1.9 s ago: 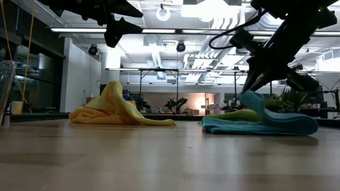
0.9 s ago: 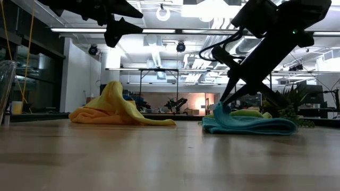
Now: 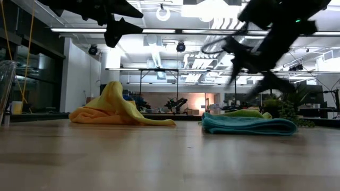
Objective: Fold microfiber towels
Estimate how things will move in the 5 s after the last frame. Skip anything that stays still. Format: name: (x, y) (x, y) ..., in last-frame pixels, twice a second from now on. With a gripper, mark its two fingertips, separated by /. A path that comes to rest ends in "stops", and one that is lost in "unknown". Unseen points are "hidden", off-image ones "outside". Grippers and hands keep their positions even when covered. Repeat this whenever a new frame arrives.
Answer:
teal microfiber towel: (248, 125) (248, 125) (248, 125) (250, 123) (277, 119) (309, 116) (337, 114) (339, 116) hidden hidden hidden
robot's right gripper: (227, 92)/(242, 103) (263, 114)/(283, 121) (259, 129)/(277, 134) (267, 123)/(267, 124) (289, 89)/(289, 89) (331, 77)/(331, 78) outside outside outside outside outside

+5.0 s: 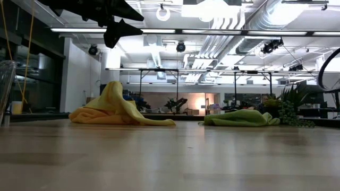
green microfiber towel: (241, 119) (241, 119) (241, 119) (241, 119) (241, 119) (238, 118) (233, 117) (227, 116) (202, 98) (176, 77) (196, 81)
robot's left gripper: (143, 32)/(143, 20) (143, 32)/(143, 20) (143, 31)/(143, 19) outside (133, 0)/outside (136, 7)/outside (136, 4)/outside (135, 7)/outside (134, 12)/outside (142, 16)/(142, 2) (156, 66)/(155, 52)
robot's right gripper: outside outside (243, 76)/(254, 86) (178, 52)/(184, 63) (211, 85)/(220, 89) (204, 105)/(212, 106) (208, 120)/(216, 119) (202, 119)/(202, 119) (171, 45)/(171, 45) outside outside

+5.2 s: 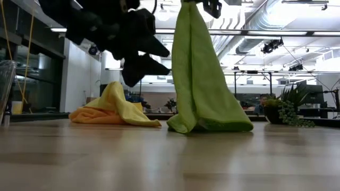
green microfiber towel: (203, 82) (196, 85) (194, 85) (191, 84) (188, 84) (189, 78) (193, 69) (202, 72) (217, 89) (235, 104) (249, 108)
robot's left gripper: (169, 72)/(169, 57) (169, 84)/(172, 73) (156, 97)/(158, 87) (153, 124)/(156, 116) (151, 108)/(152, 106) (151, 74)/(151, 74) (147, 23)/(147, 23) (153, 26)/(153, 26) (169, 50)/(169, 50) (170, 88)/(170, 88) (170, 86)/(170, 86)
robot's right gripper: (187, 4)/(187, 4) (185, 11)/(185, 11) (185, 11)/(185, 11) (182, 9)/(182, 9) (184, 10)/(184, 10) (192, 7)/(192, 7) (236, 21)/(236, 21) (240, 30)/(240, 30) (266, 56)/(266, 56) (294, 83)/(294, 83) (336, 88)/(336, 88)

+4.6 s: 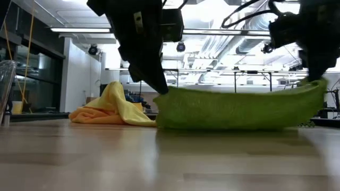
green microfiber towel: (240, 108) (253, 108) (244, 112) (242, 116) (241, 116) (240, 117) (237, 120) (235, 124) stops
robot's left gripper: (167, 93)/(167, 93) (171, 87)/(171, 87) (174, 94)/(174, 94) (175, 101)/(175, 101) (179, 99)/(179, 99) (177, 108)/(177, 108) (176, 107)/(176, 107) (174, 107)/(175, 107) (163, 94)/(168, 90) (161, 17)/(161, 2) (140, 1)/outside
robot's right gripper: (313, 84)/(313, 84) (329, 91)/(329, 91) (293, 96)/(293, 96) (298, 105)/(298, 105) (294, 106)/(294, 106) (293, 106)/(293, 106) (289, 105)/(301, 105) (272, 102)/(284, 104) (285, 108)/(300, 109) (284, 114)/(300, 117) (283, 114)/(300, 117)

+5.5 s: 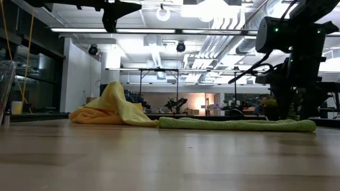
green microfiber towel: (237, 125) (237, 125) (247, 125) (253, 125) (282, 121) (264, 116) (246, 111) (238, 109) (235, 109) (235, 108) (230, 113)
robot's left gripper: (142, 6)/outside (142, 6)/outside (142, 6)/outside (142, 7)/outside (142, 8)/outside (142, 9)/outside (139, 20)/(140, 9) (146, 70)/(147, 65) (170, 119)/(170, 119) (173, 119)/(173, 119) (173, 118)/(173, 118)
robot's right gripper: (283, 120)/(301, 122) (281, 129)/(299, 130) (293, 131)/(299, 131) (304, 131)/(304, 131) (314, 114)/(314, 114) (265, 94)/(265, 94) (237, 93)/(237, 93) (226, 89)/(226, 89) (223, 87)/(223, 87) (222, 87)/(222, 87) (214, 101)/(214, 101)

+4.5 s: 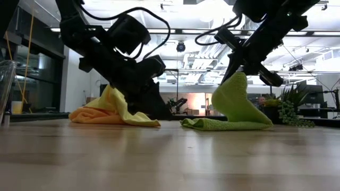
green microfiber towel: (235, 108) (230, 113) (226, 118) (225, 123) (225, 123) (225, 123) (226, 122) (232, 120) (269, 118) (316, 117) (339, 118)
robot's left gripper: (173, 119)/(173, 119) (173, 118)/(173, 118) (172, 119)/(172, 119) (157, 84)/(157, 84) outside outside outside outside outside stops
robot's right gripper: (222, 87)/(222, 87) (214, 101)/(214, 101) (213, 103)/(214, 105) (196, 86)/(209, 100) (232, 94)/(245, 100) (239, 116)/(254, 121) (239, 127)/(253, 131) (246, 125)/(246, 125) (280, 100)/(280, 100) outside outside

